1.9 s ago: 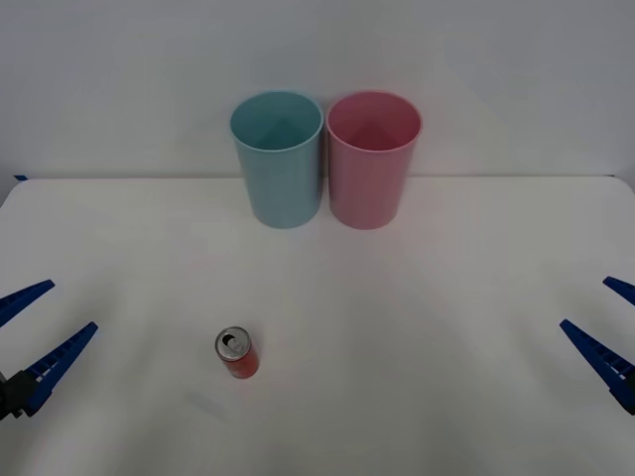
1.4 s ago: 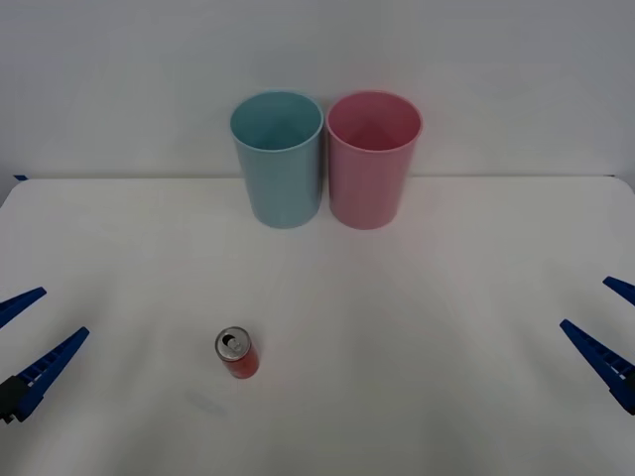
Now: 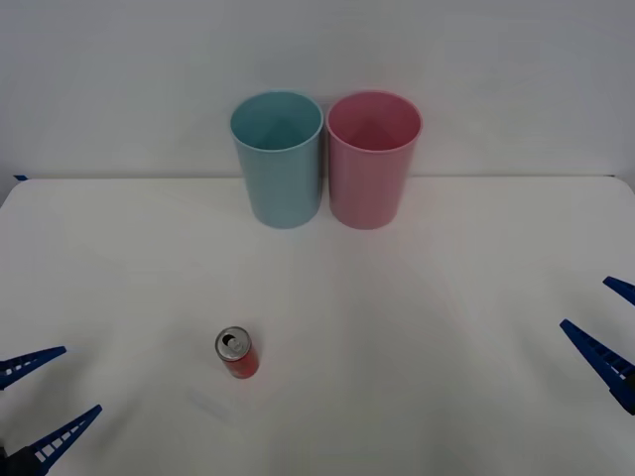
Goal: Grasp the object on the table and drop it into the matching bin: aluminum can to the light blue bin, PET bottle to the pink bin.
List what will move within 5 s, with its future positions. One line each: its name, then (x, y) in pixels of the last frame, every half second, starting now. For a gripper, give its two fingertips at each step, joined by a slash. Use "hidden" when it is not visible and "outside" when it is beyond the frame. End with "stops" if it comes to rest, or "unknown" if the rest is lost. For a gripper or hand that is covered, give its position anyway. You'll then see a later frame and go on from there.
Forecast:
red aluminum can: (237, 352) (237, 352) (237, 352) (237, 352) (237, 352) (237, 352) (237, 352) (222, 339) (205, 323) (188, 305) (168, 252)
robot's left gripper: (95, 406)/(62, 352) (122, 416)/(93, 361) (165, 407)/(137, 354) (202, 400)/(173, 348) (231, 385)/(200, 336) (257, 371)/(225, 324) (269, 362)/(237, 319) (257, 344)/(249, 334) (245, 334)/(243, 331) (208, 301)/(205, 298) (177, 250)/(174, 248)

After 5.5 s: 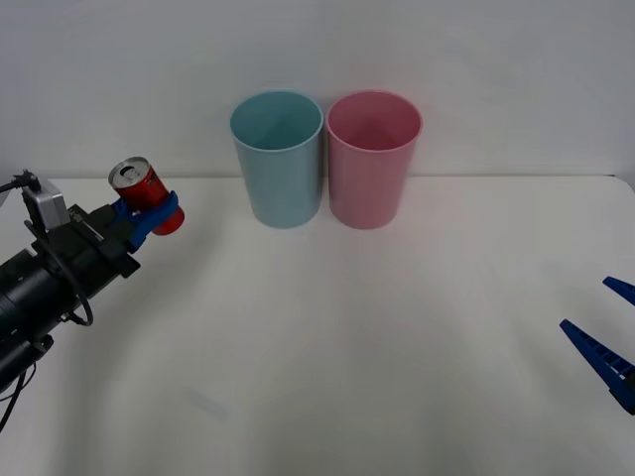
red aluminum can: (147, 195) (164, 140) (181, 84) (210, 61) (242, 51) (255, 47) (267, 107) hidden hidden hidden hidden
robot's left gripper: (169, 191)/(166, 189) (184, 123)/(181, 121) (201, 80)/(198, 79) (230, 59)/(226, 58) (259, 48)/(255, 47) (271, 44)/(267, 43) (282, 46)/(260, 40) (292, 53)/(242, 42) (256, 72)/(208, 58) (208, 123)/(162, 100) (158, 194)/(112, 158)

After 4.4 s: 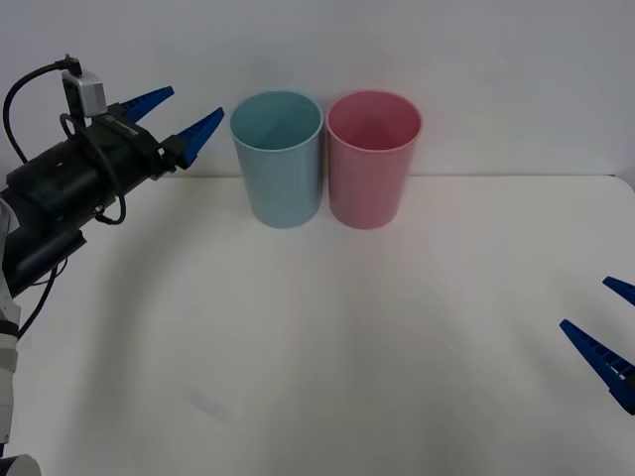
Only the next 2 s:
robot's left gripper: (218, 110)/(172, 90) (168, 178)/(122, 145) (119, 246)/(75, 202) (84, 313)/(40, 263) (75, 337)/(31, 289)

